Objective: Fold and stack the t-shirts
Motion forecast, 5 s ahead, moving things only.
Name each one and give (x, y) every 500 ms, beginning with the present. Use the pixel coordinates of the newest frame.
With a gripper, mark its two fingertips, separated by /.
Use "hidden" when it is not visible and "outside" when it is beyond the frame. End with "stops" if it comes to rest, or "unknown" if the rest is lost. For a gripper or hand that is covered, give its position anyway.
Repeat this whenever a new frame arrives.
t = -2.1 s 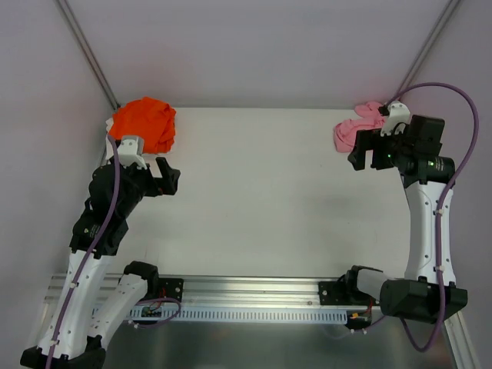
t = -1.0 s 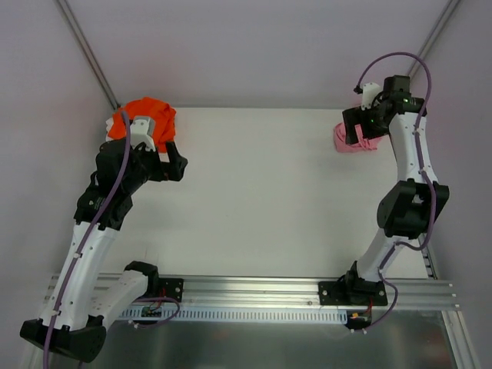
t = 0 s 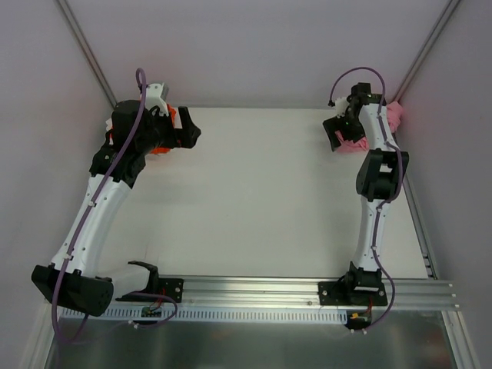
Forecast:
pink t-shirt: (368, 127) (368, 127) (368, 127) (368, 127) (369, 127) (367, 127) (353, 132) (315, 139) (310, 141) (290, 141) (269, 140)
robot's left gripper: (172, 128)/(200, 130) (172, 126)/(200, 128) (175, 122)/(203, 125) (179, 120)/(207, 124) (178, 119)/(207, 122) (180, 118)/(208, 122) (187, 121)/(214, 126) (206, 128)/(229, 133) (219, 131)/(240, 138) stops
robot's right gripper: (334, 151)/(354, 142) (340, 146)/(361, 135) (336, 150)/(355, 138) (331, 152)/(350, 140) (338, 145)/(354, 136) (348, 143)/(348, 143) (339, 122)/(339, 122) (330, 114)/(330, 114) (331, 103)/(331, 103) (286, 76)/(286, 76) (323, 69)/(323, 69)

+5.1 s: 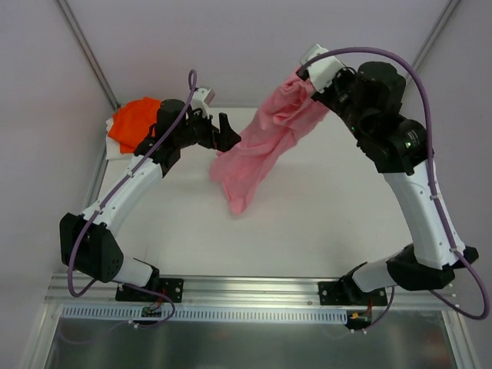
pink t-shirt: (267, 140) (285, 170) (300, 195) (300, 195) (300, 195) (300, 195) (302, 196) (307, 198) stops
robot's left gripper: (219, 130)/(241, 137) (227, 134)/(248, 141) (234, 154)/(253, 158) (233, 151)/(253, 155) (234, 144)/(255, 148) (234, 144)/(255, 148) (231, 150)/(252, 154) (231, 148)/(252, 153) (227, 149)/(249, 155) (228, 144)/(250, 149) (228, 140)/(251, 145)
robot's right gripper: (332, 75)/(333, 75) (364, 151)/(393, 132) (346, 166)/(371, 155) (349, 169)/(372, 162) (346, 182)/(367, 176) (362, 190)/(362, 190) (370, 199)/(370, 199) (357, 239)/(387, 236) (360, 179)/(387, 177) (348, 168)/(370, 165) (347, 162)/(365, 159)

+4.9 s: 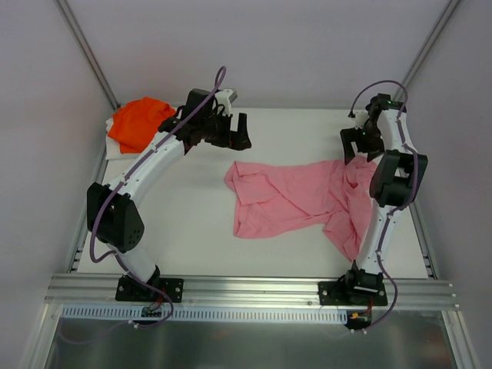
pink t-shirt: (307, 198) (307, 198) (310, 202) (313, 203) (316, 204) (318, 204) (318, 204) (318, 204) (328, 199) (334, 194) (334, 194)
robot's left gripper: (229, 140)/(251, 145) (227, 142)/(249, 147) (227, 141)/(250, 146) (230, 143)/(252, 148) (234, 148)/(255, 152) (236, 135)/(258, 138) (237, 139)/(260, 141) (237, 140)/(260, 142) (238, 137)/(261, 140) (242, 152)/(263, 153) (260, 162)/(277, 159)
robot's right gripper: (346, 164)/(367, 161) (353, 166)/(353, 166) (387, 176)/(387, 176) (376, 205)/(403, 206) (372, 191)/(397, 195) (369, 172)/(391, 176) (363, 183)/(385, 187) (373, 187)/(373, 187) (382, 161)/(382, 161) (385, 146)/(385, 146) (384, 146)/(384, 146)

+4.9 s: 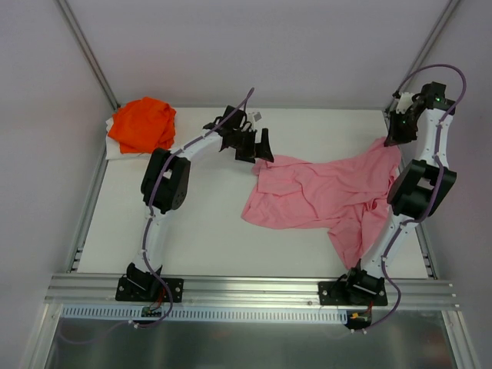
pink t-shirt: (334, 194) (334, 194) (334, 194) (334, 194) (334, 194) (324, 187) (317, 179) stops
robot's left gripper: (256, 161)/(274, 160) (265, 160)/(281, 156) (265, 164)/(281, 159) (268, 167)/(284, 162) (277, 168)/(277, 168) (267, 156)/(267, 156) (261, 124)/(261, 124) (245, 138)/(266, 138) (240, 178)/(259, 176) (238, 198)/(241, 197) (230, 197)/(237, 196)

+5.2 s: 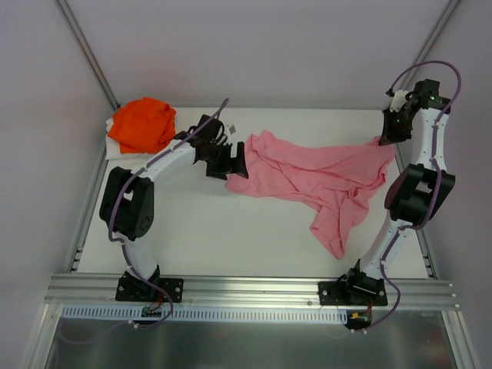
pink t-shirt: (318, 176) (318, 177) (317, 178) (315, 193) stops
robot's left gripper: (227, 179)/(248, 177) (237, 173)/(256, 172) (237, 182)/(256, 181) (220, 213)/(240, 211) (235, 138)/(257, 137) (246, 171)/(263, 167) (247, 175)/(263, 172) (246, 160)/(262, 161) (253, 159)/(268, 161) (259, 170)/(274, 170) (260, 170)/(274, 171)

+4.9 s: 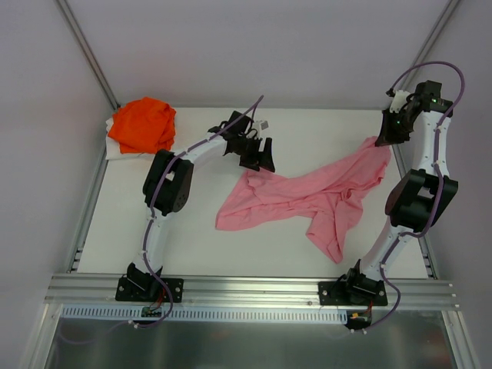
pink t-shirt: (315, 196) (315, 196) (315, 196) (312, 189) (305, 163) (314, 153) (306, 181) (301, 196) (300, 190) (299, 174) (292, 128)
robot's left gripper: (260, 170)/(275, 171) (258, 169)/(272, 170) (263, 171)/(269, 172) (262, 169)/(263, 169) (236, 92)/(236, 92) (207, 85)/(207, 86) (146, 98)/(146, 99) (121, 131)/(122, 131) (130, 143)/(130, 143) (185, 125)/(185, 125) (159, 80)/(160, 80)
robot's right gripper: (378, 145)/(378, 145) (378, 145)/(378, 145) (378, 145)/(378, 145) (380, 145)/(380, 145) (387, 132)/(387, 132) (416, 113)/(416, 113) (445, 142)/(445, 142) (467, 172)/(467, 172) (428, 151)/(428, 151) (400, 127)/(400, 127) (417, 106)/(417, 106)

